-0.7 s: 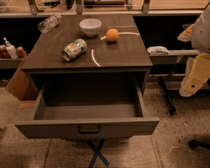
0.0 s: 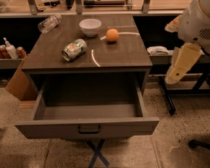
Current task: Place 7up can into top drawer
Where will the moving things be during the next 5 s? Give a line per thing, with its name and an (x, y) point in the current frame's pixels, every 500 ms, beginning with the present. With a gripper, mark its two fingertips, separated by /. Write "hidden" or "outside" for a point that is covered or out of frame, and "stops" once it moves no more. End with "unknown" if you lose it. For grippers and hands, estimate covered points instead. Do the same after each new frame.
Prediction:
robot gripper: (166, 29)/(170, 82) (129, 18)/(140, 66) (116, 14)/(129, 60) (111, 13)/(124, 58) (97, 12)/(113, 52) (83, 13)/(101, 48) (70, 15)/(89, 48) (70, 23)/(88, 54) (73, 31)/(88, 59) (76, 39)/(90, 61) (78, 42)/(87, 57)

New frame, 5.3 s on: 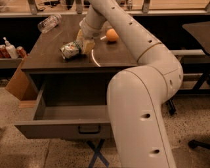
green and silver 7up can: (73, 49) (75, 45) (75, 46) (75, 50) (72, 57) (69, 66) (70, 84) (73, 97) (77, 98) (88, 98) (94, 98)
robot gripper: (78, 42)/(84, 53) (80, 36)/(87, 49) (80, 36)/(88, 51) (80, 40)/(88, 55) (79, 47)/(86, 63) (78, 58)/(84, 73) (80, 76)/(84, 91) (83, 90)/(86, 105) (86, 92)/(90, 106) (96, 93)/(98, 107) (101, 93)/(102, 107)

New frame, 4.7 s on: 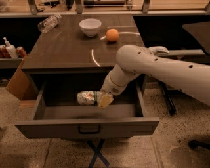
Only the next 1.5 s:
green and silver 7up can: (92, 98) (95, 98) (99, 99) (102, 99)
robot gripper: (99, 93)/(101, 107) (102, 93)/(103, 107) (104, 94)/(105, 106) (106, 94)/(106, 106)

